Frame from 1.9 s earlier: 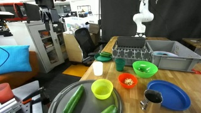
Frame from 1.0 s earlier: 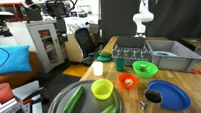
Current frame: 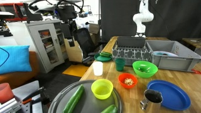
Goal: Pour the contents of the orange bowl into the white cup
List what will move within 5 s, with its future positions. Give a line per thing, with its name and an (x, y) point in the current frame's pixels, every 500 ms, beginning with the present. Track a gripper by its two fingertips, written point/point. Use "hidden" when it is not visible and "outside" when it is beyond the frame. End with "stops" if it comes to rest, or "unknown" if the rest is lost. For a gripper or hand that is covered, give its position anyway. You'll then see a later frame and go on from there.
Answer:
gripper: (73, 45)/(76, 40) (92, 56)/(99, 47) (93, 56)/(100, 47) (98, 61)/(107, 51) (122, 73)/(130, 62) (123, 82)/(130, 71) (123, 89)/(130, 78) (122, 92)/(129, 80) (122, 91)/(129, 79) (119, 95)/(127, 83) (118, 92)/(124, 83)

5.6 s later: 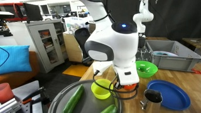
orange bowl: (128, 82) (124, 75) (121, 69) (117, 64) (110, 62) (103, 61) (100, 61) (103, 59) (102, 60) stops
gripper: (122, 87)/(123, 86) (124, 86)/(125, 85) (123, 75)/(124, 74) (112, 67)/(112, 66) (102, 63)/(101, 62) (101, 63)/(101, 62) (101, 63)/(101, 62) (104, 60)/(103, 59) stops

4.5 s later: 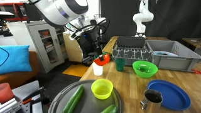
gripper: (103, 60)/(102, 60) (102, 60)/(102, 60) (100, 58)/(100, 58) (103, 58)/(103, 58) (103, 57)/(103, 57) (102, 54)/(101, 55) (100, 55)/(100, 56) (101, 55)/(101, 55) (101, 54)/(101, 55) (100, 54)/(100, 54) (99, 54)/(99, 54)

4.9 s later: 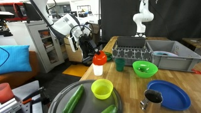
orange bowl: (100, 58) (100, 57) (100, 56) (100, 55) (100, 55) (100, 56) (99, 55) (99, 55) stops
gripper: (100, 54)/(99, 55) (98, 51)/(98, 52) (99, 51)/(99, 52) (99, 50)/(99, 51) (99, 50)/(99, 51) (98, 51)/(99, 52) (98, 50)/(98, 51) (97, 50)/(97, 51) (97, 49)/(97, 50) stops

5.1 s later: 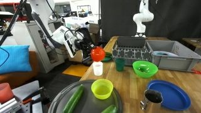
orange bowl: (98, 54) (98, 53) (102, 48) (112, 46) (116, 53) (122, 60) (125, 61) (118, 61) (114, 67) (119, 70) (122, 73)
gripper: (96, 48)/(96, 49) (96, 48)/(96, 49) (99, 42)/(99, 43) (110, 40)/(110, 41) (113, 50)/(114, 50) (118, 63)/(118, 63) (123, 61)/(124, 60) (115, 66)/(115, 65) (111, 72)/(111, 71) (115, 75)/(115, 74) (117, 77)/(118, 76)

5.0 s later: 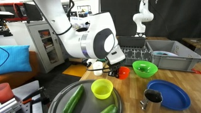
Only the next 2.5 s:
gripper: (117, 77)/(118, 76) (117, 79)/(118, 76) (118, 80)/(122, 71) (109, 73)/(113, 62) (105, 71)/(109, 60) (105, 71)/(109, 60)

